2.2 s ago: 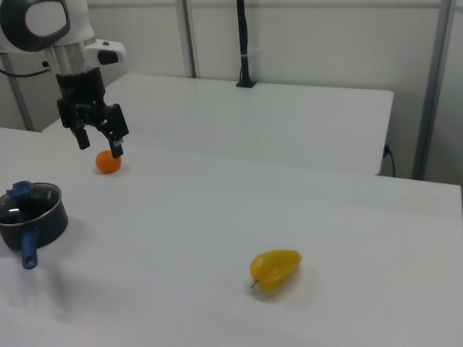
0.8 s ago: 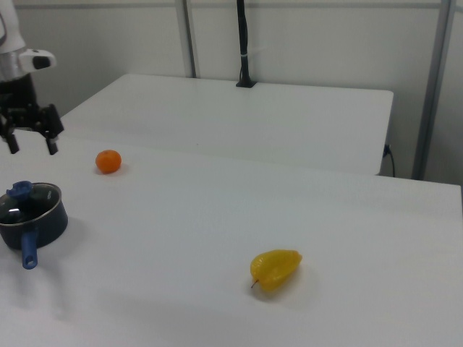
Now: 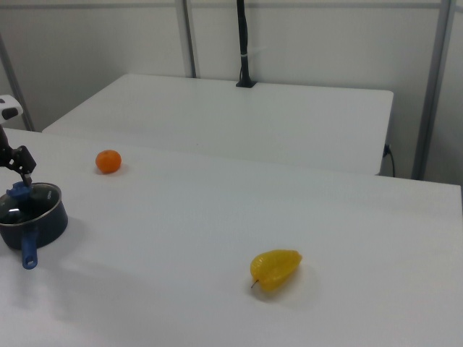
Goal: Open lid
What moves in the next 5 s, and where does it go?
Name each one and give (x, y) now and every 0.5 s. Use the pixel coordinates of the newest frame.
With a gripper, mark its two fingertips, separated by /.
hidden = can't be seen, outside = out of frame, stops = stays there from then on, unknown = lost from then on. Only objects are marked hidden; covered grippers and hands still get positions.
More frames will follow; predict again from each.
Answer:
glass lid with blue knob: (27, 202) (27, 202) (27, 202) (27, 202) (27, 202) (27, 202) (27, 202) (28, 201) (28, 194) (28, 187) (50, 182)
black robot gripper: (0, 187)/(28, 186) (0, 189)/(28, 191) (1, 192)/(28, 196) (2, 194)/(29, 199) (5, 193)/(31, 197) (8, 192)/(33, 194) (8, 192)/(33, 194) (9, 191)/(32, 192) (10, 184)/(32, 184) (10, 176)/(31, 176) (34, 171)/(54, 171)

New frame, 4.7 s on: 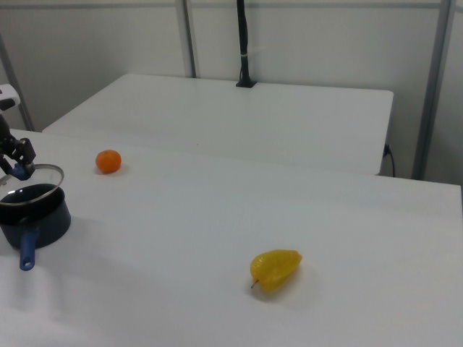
glass lid with blue knob: (28, 184) (66, 181) (102, 184) (134, 196) (151, 211) (155, 228) (157, 237) (156, 241) stops
black robot gripper: (11, 173)/(31, 173) (50, 170)/(69, 171) (86, 171)/(106, 174) (119, 184)/(138, 187) (137, 199)/(155, 203) (141, 216)/(160, 220) (142, 224)/(161, 230) (140, 227)/(159, 234) (135, 229)/(159, 239) (126, 223)/(155, 233) (109, 193)/(140, 201)

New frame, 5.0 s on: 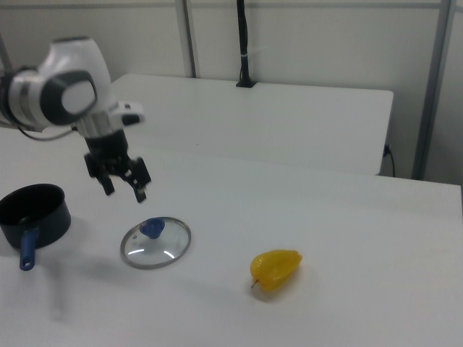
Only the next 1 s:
black robot gripper: (110, 194)/(141, 202) (93, 175)/(125, 184) (76, 157)/(109, 166)

